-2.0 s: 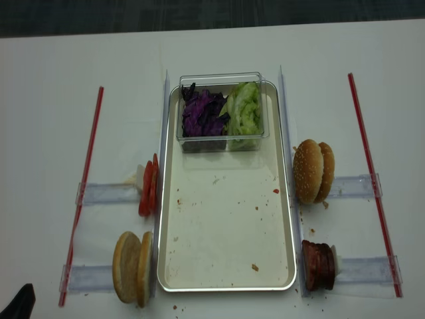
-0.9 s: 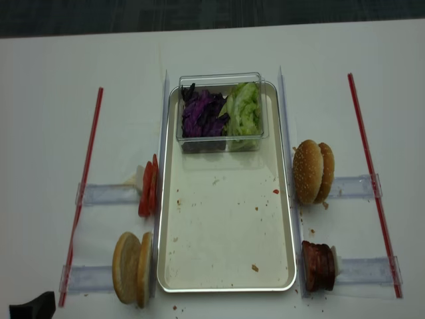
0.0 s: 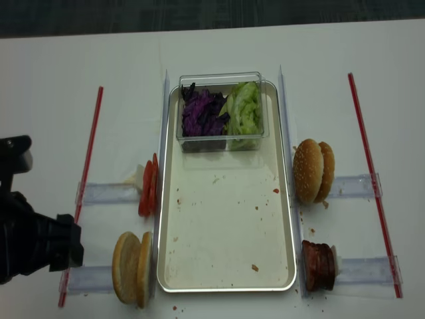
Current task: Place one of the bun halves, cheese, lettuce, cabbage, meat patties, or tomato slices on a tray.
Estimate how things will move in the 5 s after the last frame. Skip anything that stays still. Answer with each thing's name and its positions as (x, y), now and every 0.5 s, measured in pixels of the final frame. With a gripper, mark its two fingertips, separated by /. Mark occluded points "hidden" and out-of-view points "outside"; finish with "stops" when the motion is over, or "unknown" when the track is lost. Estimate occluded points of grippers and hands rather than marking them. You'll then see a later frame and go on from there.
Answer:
robot's left gripper: (14, 258)/(62, 255) (14, 235)/(59, 235) (16, 234)/(59, 235) (37, 236)/(78, 238) (111, 251)/(153, 260) (120, 259)/(162, 266) (122, 259)/(164, 266) (132, 272)/(172, 280) (145, 259)/(183, 265) (143, 262)/(179, 268) (140, 263)/(175, 269)

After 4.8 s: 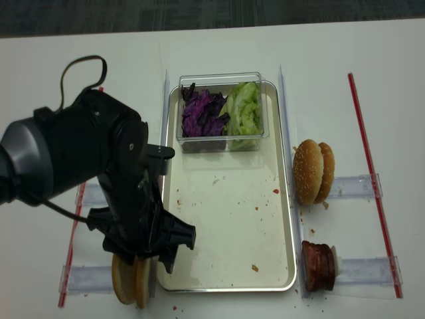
plain bun half: (143, 270) (143, 271) (141, 271) (140, 272) (139, 273) (138, 274) (145, 254) (150, 245) (163, 242) (204, 237) (226, 221)
robot's left gripper: (141, 261)/(176, 267) (142, 266)/(173, 272) (136, 268)/(155, 272) (139, 268)/(145, 269) (138, 267)/(144, 268) (135, 268)/(141, 270) (145, 246)/(151, 247) (152, 234)/(158, 235) (166, 235)/(172, 236) (223, 235)/(228, 235) (253, 216)/(258, 215)

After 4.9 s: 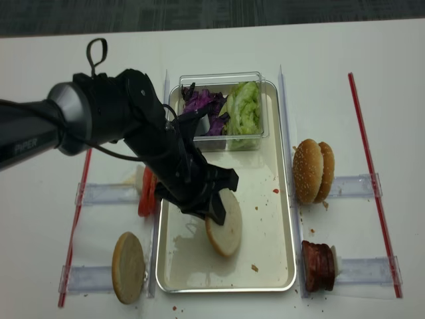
plain bun half: (224, 222) (232, 216) (232, 217) (231, 218) (230, 217) (228, 214) (230, 218) (233, 223) (237, 226) stops
robot's left gripper: (244, 222)/(249, 221) (258, 213)/(262, 213) (254, 215)/(258, 215) (254, 216)/(258, 216) (253, 215)/(257, 215) (249, 213)/(253, 212) (247, 213)/(255, 213) (239, 218)/(249, 218) (231, 209)/(243, 209) (203, 197)/(215, 197) (179, 167)/(203, 169)

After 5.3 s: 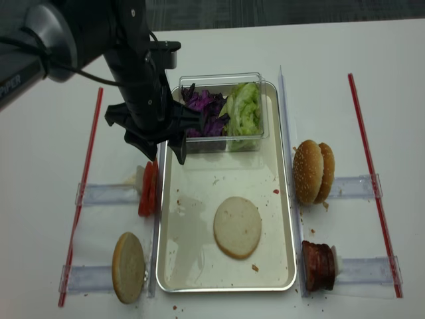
robot's left gripper: (168, 160)/(196, 163) (154, 154)/(181, 159) (123, 143)/(150, 145) (75, 124)/(104, 124) (60, 110)/(90, 112) (34, 132)/(67, 135) outside/(36, 159) outside outside outside outside/(7, 296)

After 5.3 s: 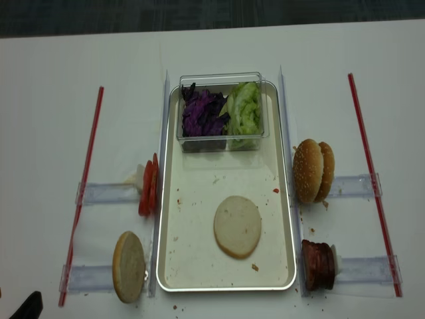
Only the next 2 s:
robot's left gripper: outside/(18, 295) outside/(12, 294) outside/(3, 290) stops

